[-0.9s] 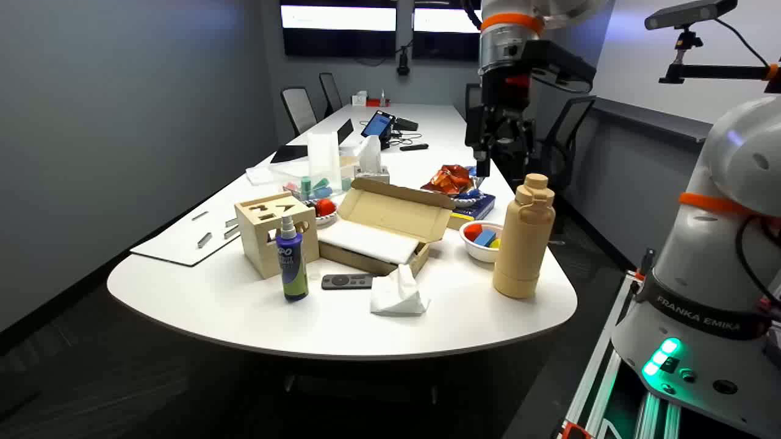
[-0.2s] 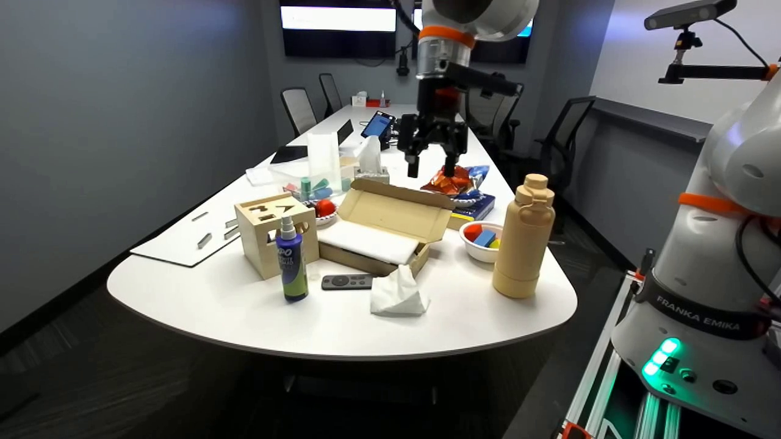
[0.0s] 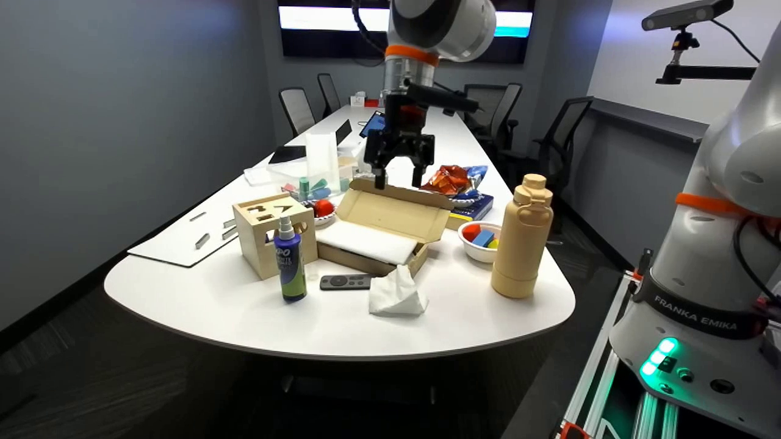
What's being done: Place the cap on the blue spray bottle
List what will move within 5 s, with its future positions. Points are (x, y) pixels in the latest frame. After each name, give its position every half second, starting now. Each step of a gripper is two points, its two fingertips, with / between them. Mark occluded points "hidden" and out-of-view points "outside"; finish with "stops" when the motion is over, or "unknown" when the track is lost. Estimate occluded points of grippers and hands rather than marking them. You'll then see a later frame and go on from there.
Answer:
clear plastic cap: (315, 273) (315, 273) (315, 273) (315, 273) (315, 273) (315, 273) (315, 273) (316, 273) (316, 273) (318, 271) (317, 257)
gripper: (419, 186)/(385, 189) (369, 213)/(333, 214) (354, 238)/(318, 241) (341, 250)/(303, 253) (341, 255)/(305, 260) (336, 261)/(300, 267) (332, 260)/(301, 265) (326, 266)/(311, 269) (327, 268)/(310, 272) (323, 270)/(314, 273) (323, 257)/(313, 259)

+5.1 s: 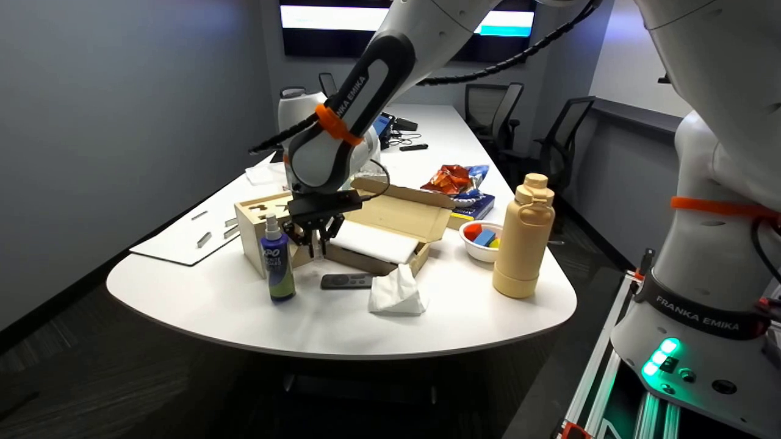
clear plastic cap: (317, 255) (321, 217) (306, 194) (288, 202) (275, 205) (266, 209) (264, 209) (265, 209) (267, 210) (270, 210) (273, 215)
gripper: (323, 253)/(313, 255) (328, 214)/(318, 217) (313, 191)/(303, 194) (295, 200)/(284, 203) (284, 204)/(272, 207) (272, 206)/(260, 209) (270, 207)/(258, 210) (272, 204)/(260, 207) (274, 207)/(262, 210) (276, 207)/(265, 211) (279, 213)/(268, 217)

